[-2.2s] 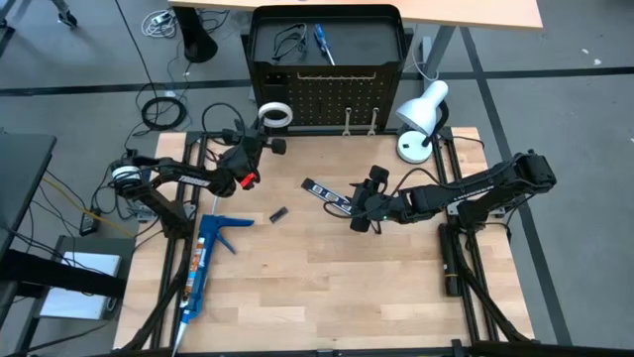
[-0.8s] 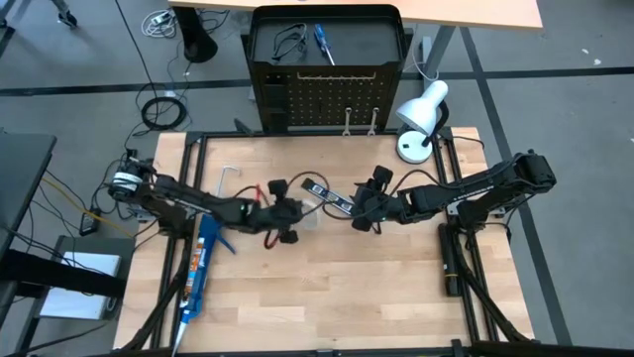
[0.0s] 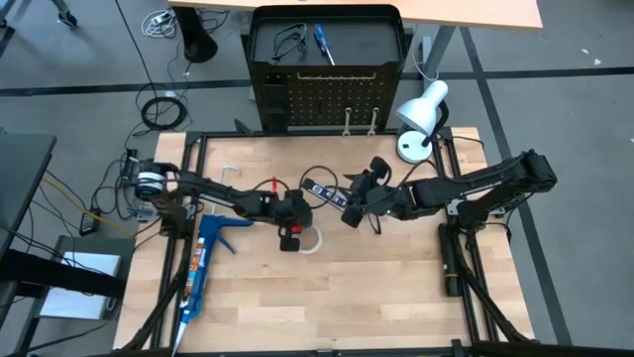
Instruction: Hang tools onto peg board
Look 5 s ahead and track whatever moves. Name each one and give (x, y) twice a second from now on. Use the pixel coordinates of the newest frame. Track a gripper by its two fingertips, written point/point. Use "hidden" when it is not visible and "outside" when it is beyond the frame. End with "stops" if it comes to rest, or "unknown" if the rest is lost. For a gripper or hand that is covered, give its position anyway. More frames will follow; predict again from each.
robot's left gripper: (307, 223)/(307, 226) (313, 204)/(312, 219) (322, 199)/(321, 213) (323, 197)/(323, 212) (329, 201)/(329, 216) (309, 182)/(313, 197) (292, 160)/(300, 172) (275, 144)/(286, 152) (290, 149)/(296, 159) (286, 147)/(292, 155) (285, 146)/(290, 154)
robot's right gripper: (338, 189)/(344, 178) (336, 184)/(344, 173) (336, 182)/(344, 173) (335, 185)/(343, 176) (335, 183)/(344, 173) (334, 183)/(342, 173) (334, 183)/(342, 173) (334, 190)/(341, 179) (336, 178)/(345, 169) (356, 167)/(364, 158) (342, 182)/(347, 171)

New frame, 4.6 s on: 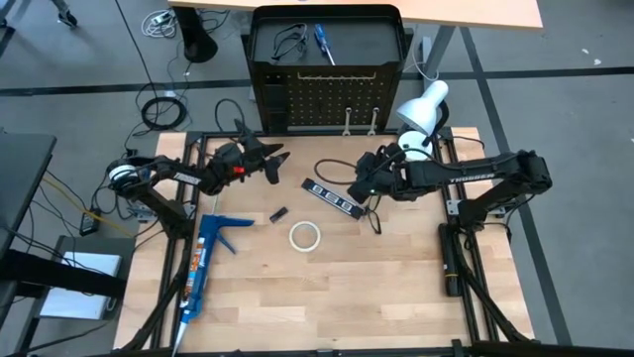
robot's right gripper: (358, 169)/(366, 160) (336, 178)/(342, 169) (326, 152)/(335, 147) (333, 161)/(341, 156) (333, 161)/(340, 154) (333, 157)/(335, 149) (344, 146)/(341, 139) (350, 159)/(351, 153) (335, 153)/(339, 150) (357, 148)/(361, 146) (358, 143)/(367, 139)

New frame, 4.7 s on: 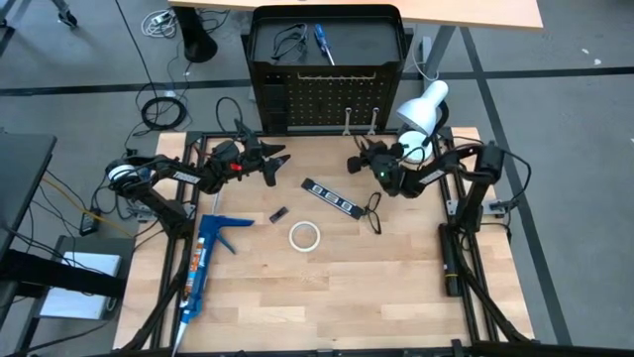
robot's right gripper: (362, 142)/(368, 140) (364, 142)/(374, 139) (364, 141)/(375, 135) (367, 138)/(378, 132) (367, 138)/(377, 133) (358, 148)/(368, 140) (358, 137)/(371, 134) (342, 134)/(354, 129) (359, 136)/(370, 134) (364, 133)/(375, 131) (359, 135)/(370, 133)

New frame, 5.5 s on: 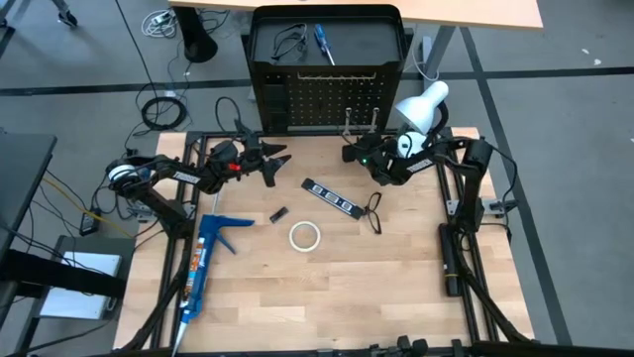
robot's right gripper: (358, 138)/(369, 136) (364, 134)/(375, 132) (363, 132)/(374, 130) (362, 133)/(373, 131) (362, 132)/(373, 131) (360, 132)/(370, 130) (362, 130)/(372, 129) (365, 130)/(374, 129) (367, 130)/(372, 129) (370, 130)/(371, 130) (363, 130)/(371, 130)

